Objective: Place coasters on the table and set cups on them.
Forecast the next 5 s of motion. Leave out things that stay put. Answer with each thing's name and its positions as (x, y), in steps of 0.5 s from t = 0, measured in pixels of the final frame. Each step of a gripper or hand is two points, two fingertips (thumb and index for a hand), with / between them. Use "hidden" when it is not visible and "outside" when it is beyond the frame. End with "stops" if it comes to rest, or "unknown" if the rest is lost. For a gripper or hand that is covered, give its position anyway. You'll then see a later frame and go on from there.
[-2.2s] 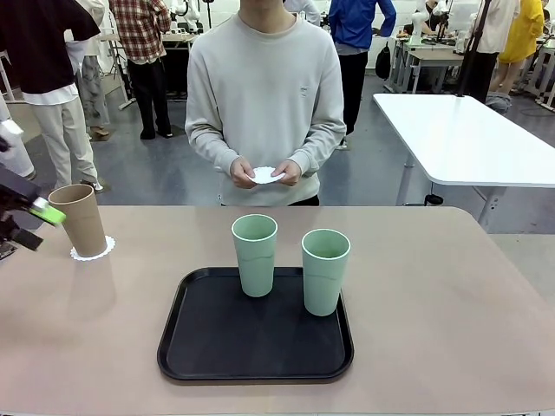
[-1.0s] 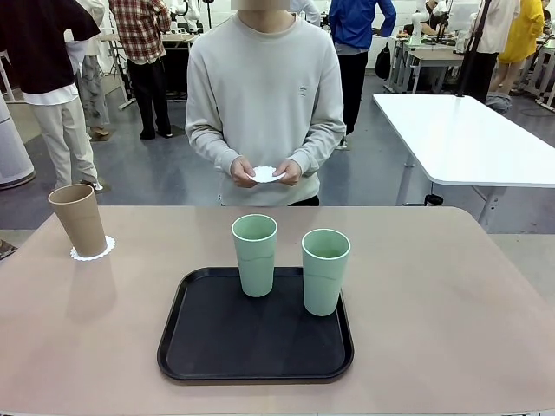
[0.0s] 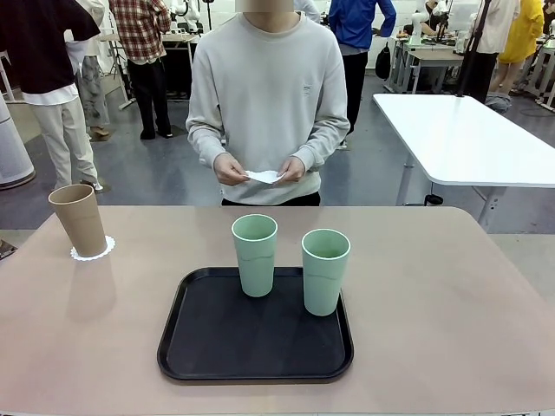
white paper coaster: (262, 177) hidden hidden (248, 237) stops
white paper coaster: (267, 177) (269, 156) (266, 149) (258, 164) (245, 174) (245, 175) (252, 176) (270, 174) (270, 171) (264, 169) (261, 171)
hand on the left: (245, 174)/(250, 179) (239, 207)/(239, 215) (238, 210)/(237, 221) (243, 166)/(247, 180) (236, 174)/(239, 178) (237, 175)/(240, 179) (245, 176)/(247, 180) (263, 174)/(263, 179) (263, 171)/(263, 177) (258, 169)/(257, 175) (255, 170)/(254, 176)
hand on the right: (278, 175)/(277, 182) (271, 157)/(270, 162) (267, 151)/(264, 156) (268, 162)/(258, 170) (254, 172)/(247, 178) (254, 174)/(248, 180) (261, 174)/(256, 180) (277, 174)/(273, 179) (277, 171)/(274, 176) (271, 169)/(267, 174) (268, 169)/(266, 175)
robot's left gripper: outside outside outside outside outside outside (6, 166)/(10, 188) (111, 216)/(108, 213) (144, 238)/(138, 222) (153, 251)/(147, 235) (166, 238)/(160, 223)

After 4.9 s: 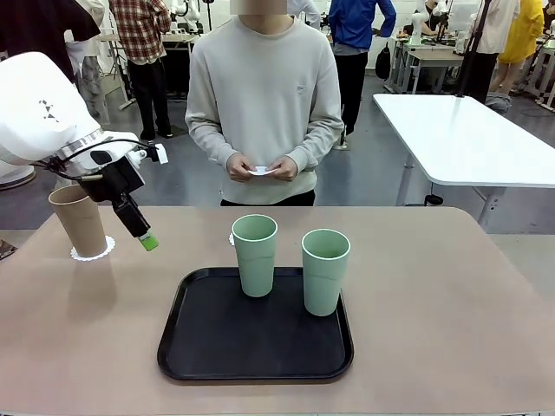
robot's left gripper: (157, 245)/(151, 229) (184, 204)/(184, 193) (167, 218)/(170, 205) (176, 252)/(186, 230) (172, 262)/(185, 238) (180, 260)/(190, 237) (197, 267)/(206, 242) (215, 274)/(224, 249) (231, 269)/(239, 246) (238, 274)/(246, 251) (246, 277)/(255, 254)

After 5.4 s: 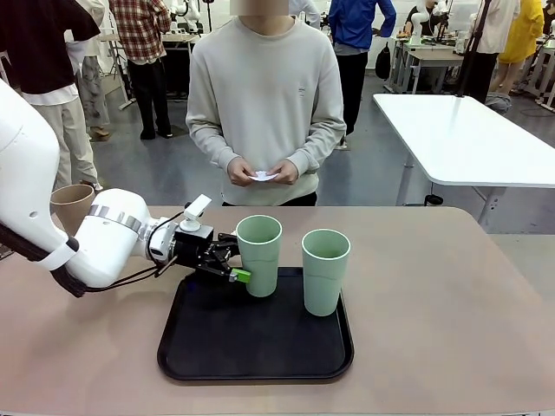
light green cup: (259, 256) (261, 256) (262, 257) (261, 248) (264, 204) (262, 196) (258, 190) (254, 186) (253, 185) (251, 188) (246, 193)
robot's left gripper: (253, 279)/(263, 256) (264, 281)/(271, 263) (271, 273)/(271, 272) (261, 272)/(268, 252) (264, 225)/(270, 207) (262, 220)/(267, 203) (254, 211)/(257, 196) (255, 204)/(257, 190) (255, 205)/(257, 192) (254, 208)/(256, 194) (248, 215)/(253, 201)

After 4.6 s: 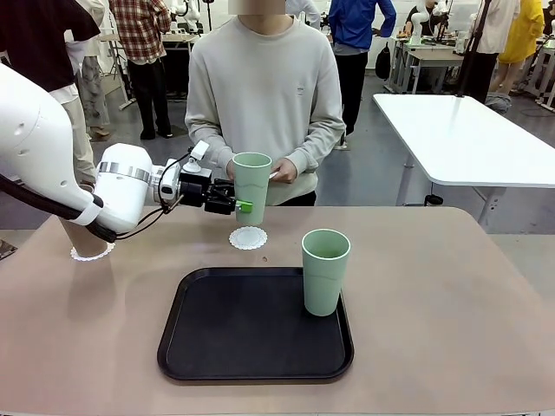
light green cup: (251, 188) (245, 194) (246, 200) (247, 204) (247, 209) stops
robot's left gripper: (253, 209)/(255, 196) (248, 215)/(252, 202) (248, 221)/(252, 207) (250, 223)/(254, 209) (250, 229)/(254, 215) (249, 231)/(254, 214) (248, 234)/(253, 216) (244, 237)/(250, 218) (240, 236)/(245, 218) (226, 235)/(230, 216) (191, 212)/(191, 191)

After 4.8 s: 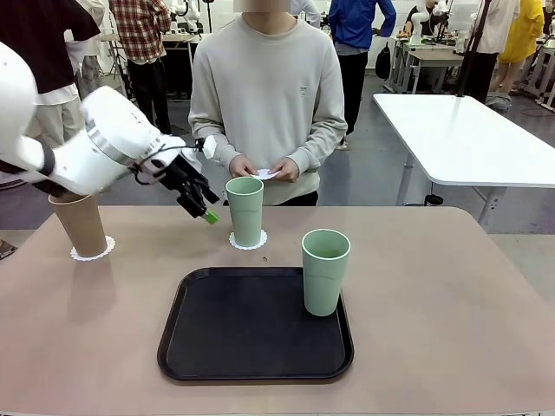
robot's left gripper: (212, 219)/(214, 199) (164, 213)/(161, 192) (143, 217)/(141, 194) (137, 221)/(135, 196) (139, 220)/(137, 195) (131, 216)/(121, 192) (31, 236)/(3, 215) (29, 248)/(3, 236) outside outside outside

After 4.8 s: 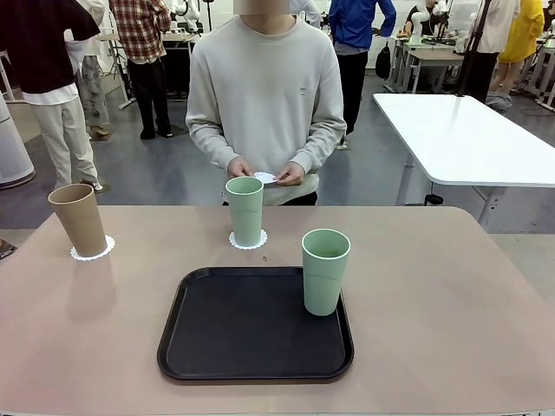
white paper coaster: (263, 178) (265, 178) (302, 188) (419, 240) (437, 262) stops
hand on the left: (253, 176)/(254, 181) (255, 176)/(256, 181) (261, 176)/(259, 182) (262, 179)/(257, 184) (262, 179)/(256, 185) (252, 177)/(249, 185) (242, 176)/(241, 186) (237, 178)/(234, 190) (241, 177)/(240, 189) (257, 173)/(253, 187) (263, 176)/(259, 191)
hand on the right: (275, 179)/(277, 183) (277, 179)/(279, 184) (313, 185)/(310, 189) (410, 227)/(418, 227) (395, 237)/(406, 239) (296, 193)/(304, 202) (232, 168)/(238, 181) (228, 170)/(233, 183) (234, 172)/(238, 184) (247, 168)/(251, 184) (255, 172)/(258, 187)
robot's right gripper: outside outside outside outside outside outside outside outside (527, 214)/(503, 183) (465, 234)/(442, 231) (450, 248)/(428, 255)

